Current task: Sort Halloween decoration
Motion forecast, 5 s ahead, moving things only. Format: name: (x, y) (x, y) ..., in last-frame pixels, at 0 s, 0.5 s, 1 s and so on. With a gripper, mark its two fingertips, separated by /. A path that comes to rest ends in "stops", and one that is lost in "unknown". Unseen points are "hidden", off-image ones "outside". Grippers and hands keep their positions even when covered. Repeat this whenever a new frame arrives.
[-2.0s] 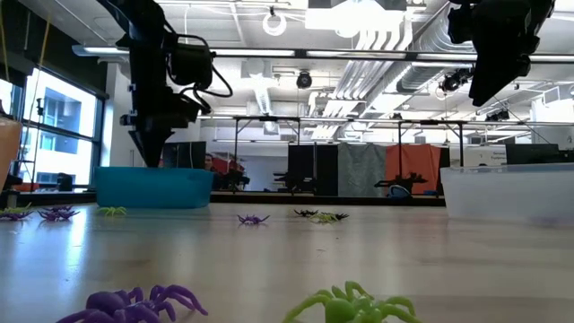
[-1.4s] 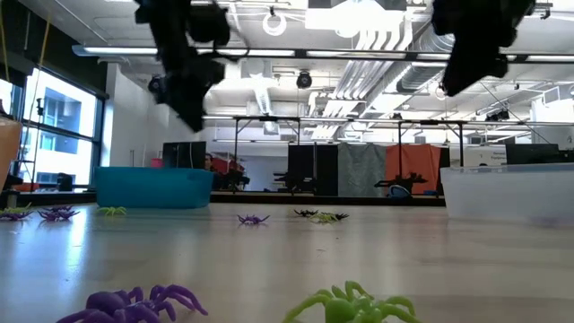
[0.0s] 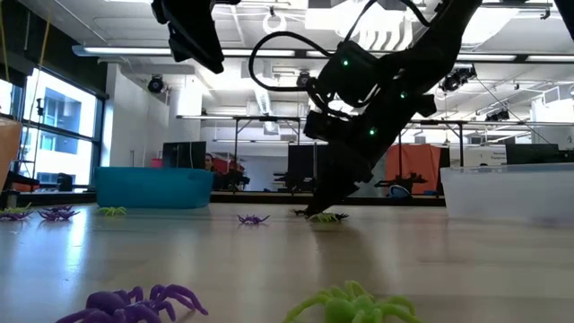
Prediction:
black toy spider: (304, 213) (300, 213) (311, 205) (305, 143) (318, 83) (322, 66) (324, 59) (325, 59) (327, 61) hidden hidden
robot's left gripper: (220, 72)/(220, 65) (220, 72)/(220, 65) (215, 69)/(215, 62) (219, 63)/(218, 56) (277, 20)/(277, 11) (300, 54)/(303, 46) (313, 63)/(316, 54) (323, 69)/(326, 61) (324, 66)/(324, 66) (265, 81)/(265, 81) outside
robot's right gripper: (308, 223)/(312, 221) (311, 228)/(311, 228) (318, 212)/(318, 212) (309, 149)/(309, 149) (327, 74)/(327, 74) (332, 64)/(332, 64) (334, 61)/(334, 61) (333, 60)/(333, 60) (333, 60)/(333, 60) (366, 93)/(364, 93) (386, 116)/(384, 115)

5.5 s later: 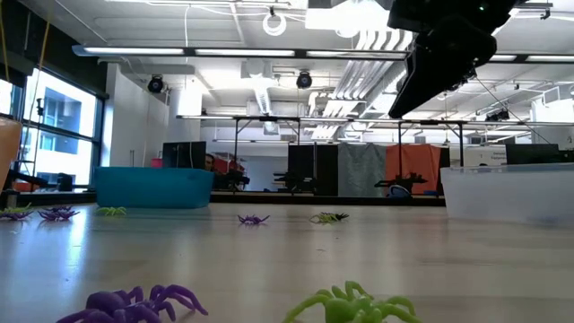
purple toy spider: (253, 220) (253, 220) (253, 220) (253, 220) (253, 220) (253, 220) (251, 219) (247, 219) (246, 202) (253, 155) (269, 102)
robot's left gripper: outside outside (252, 45)/(259, 31) (258, 150)/(266, 147) (251, 189)/(259, 188) (248, 202)/(257, 204) (239, 220)/(249, 222) (240, 222)/(242, 223) (241, 212)/(241, 212) (254, 146)/(254, 146) (269, 90)/(269, 90)
robot's right gripper: (393, 118)/(391, 118) (392, 118)/(390, 118) (392, 118)/(390, 118) (392, 118)/(390, 118) (392, 118)/(390, 118) (392, 118)/(390, 118) (391, 117)/(389, 117) (391, 117)/(389, 117) (391, 117)/(389, 117) (387, 114)/(386, 115) (372, 99)/(371, 103)

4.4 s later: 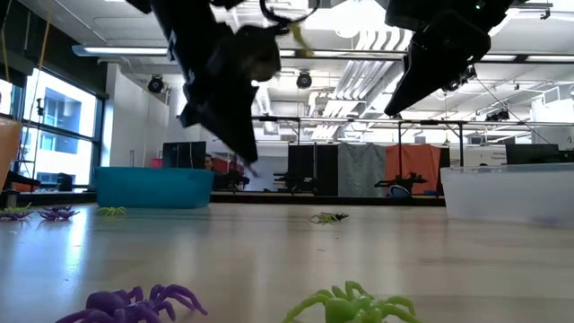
purple toy spider: (249, 167) (265, 106) (283, 85) (287, 81) (290, 76) (294, 70) (299, 65) (299, 64) (300, 68) (303, 76) (427, 119)
robot's left gripper: (252, 160)/(252, 160) (266, 98)/(266, 98) (283, 78)/(283, 78) (286, 72)/(286, 72) (288, 69)/(288, 69) (296, 57)/(296, 57) (300, 51)/(300, 51) (300, 52)/(300, 52) (301, 53)/(301, 52) (310, 35)/(315, 31) (245, 63)/(250, 64)
robot's right gripper: (388, 115)/(387, 115) (374, 102)/(374, 105) (367, 88)/(368, 96) (348, 82)/(354, 94) (347, 86)/(354, 98) (316, 60)/(322, 73) (299, 65)/(305, 79) (294, 52)/(300, 68) (297, 59)/(297, 60) (302, 69)/(302, 69) (424, 125)/(424, 125)

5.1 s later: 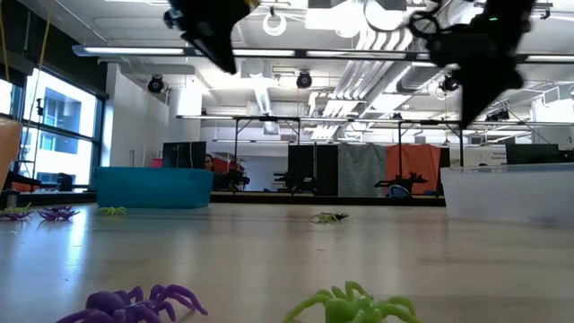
purple toy spider: (458, 129) (512, 136) (546, 222) stops
robot's left gripper: (228, 70)/(233, 72) (207, 73)/(212, 76) (207, 74)/(211, 76) (246, 119)/(251, 118) (239, 127)/(243, 125) (305, 158)/(310, 157) (336, 207)/(342, 208) (316, 233)/(321, 236) (317, 238)/(317, 238) (316, 185)/(316, 185) (270, 103)/(270, 103)
robot's right gripper: (465, 129)/(465, 129) (521, 132)/(521, 132) (519, 131)/(526, 132) (411, 109)/(414, 117) (372, 176)/(370, 173) (453, 133)/(452, 136) (494, 132)/(492, 135) stops

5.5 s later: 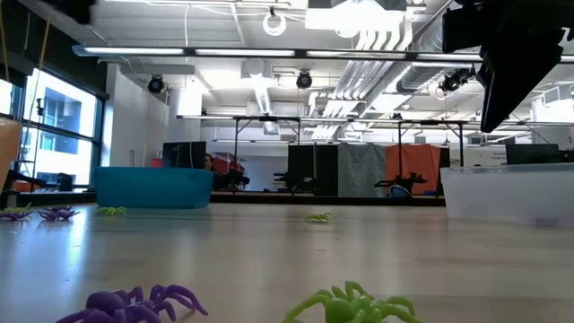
green toy spider: (319, 218) (319, 218) (319, 218) (319, 218) (319, 218) (319, 218) (319, 218) (319, 218) (341, 218) (361, 218) (365, 218)
robot's left gripper: (82, 23)/(82, 23) outside outside outside outside (0, 26)/outside (286, 108)/(293, 103) (315, 189)/(324, 190) (308, 226)/(318, 230) (307, 234)/(312, 236) (331, 202)/(342, 202)

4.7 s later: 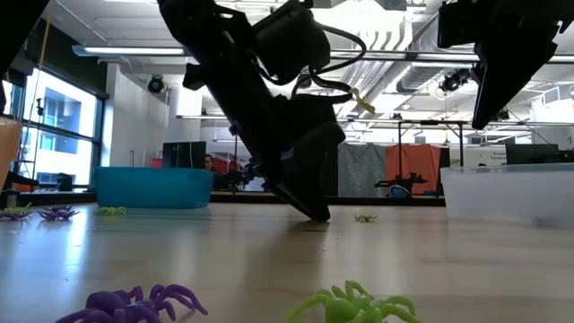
green toy spider: (365, 218) (365, 218) (365, 218) (363, 217) (363, 217) (364, 216) (365, 215) (362, 213) (354, 196) (297, 153) (245, 119)
robot's left gripper: (317, 220)/(323, 222) (346, 188)/(358, 187) (359, 199)/(372, 197) (354, 224)/(367, 223) (342, 237)/(355, 237) (340, 242)/(345, 242) (342, 242)/(342, 242) (345, 230)/(345, 230) (342, 213)/(342, 213) (293, 139)/(293, 139) (207, 116)/(207, 116)
robot's right gripper: (480, 124)/(477, 129) (479, 124)/(476, 129) (478, 123)/(475, 129) (477, 123)/(474, 128) (477, 122)/(474, 128) (477, 122)/(474, 128) (477, 122)/(474, 128) (477, 122)/(474, 128) (475, 122)/(473, 127) (472, 119)/(470, 126) (469, 117)/(467, 124)

